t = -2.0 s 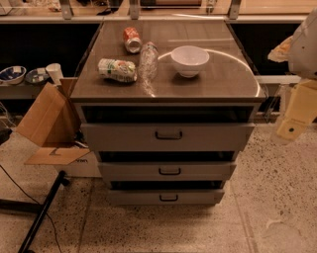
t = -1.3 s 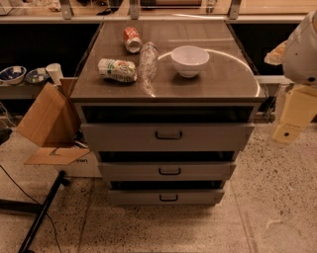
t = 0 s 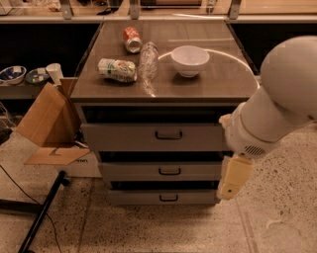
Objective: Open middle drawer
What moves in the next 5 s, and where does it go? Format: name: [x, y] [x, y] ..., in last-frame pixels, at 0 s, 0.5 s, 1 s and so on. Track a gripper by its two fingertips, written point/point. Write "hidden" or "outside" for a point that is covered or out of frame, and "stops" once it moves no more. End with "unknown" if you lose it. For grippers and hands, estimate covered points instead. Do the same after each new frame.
robot gripper: [224, 198]/[220, 120] [206, 207]/[210, 141] [192, 209]/[203, 154] [183, 211]/[201, 166] [178, 210]/[202, 177] [174, 205]/[200, 183] [172, 203]/[200, 185] [171, 197]/[199, 184] [173, 185]/[201, 180] [180, 177]/[209, 174] [181, 168]/[210, 166]

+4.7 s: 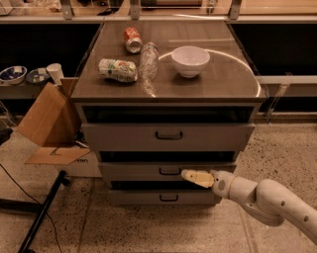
robot gripper: [182, 173]/[212, 172] [180, 165]/[209, 162] [173, 164]/[203, 159] [164, 165]/[194, 159] [155, 167]/[185, 160] [151, 163]/[181, 158] [148, 159]/[177, 156] [145, 159]/[175, 156] [144, 160]/[173, 157] [142, 161]/[171, 157] [143, 163]/[172, 158]

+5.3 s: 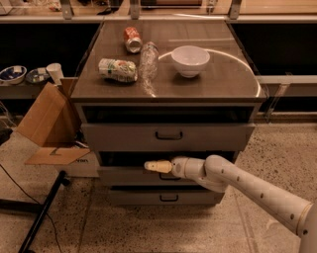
gray drawer with black handle: [167, 171] [167, 175] [167, 178] [168, 182] [168, 186] [168, 190] [168, 193] [169, 195] [169, 197] stops
robot gripper: [145, 166]/[174, 160] [146, 171]/[175, 164] [148, 177]/[176, 169] [147, 188]/[175, 178] [147, 199]/[174, 187] [147, 209]/[175, 195] [148, 216]/[177, 200] [148, 221]/[177, 203] [148, 224]/[177, 205] [149, 227]/[178, 206] [153, 226]/[183, 207]

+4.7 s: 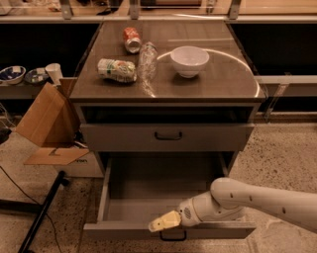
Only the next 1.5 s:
robot gripper: [150, 228]/[178, 206] [154, 225]/[185, 207] [158, 217]/[189, 203] [159, 210]/[190, 199]

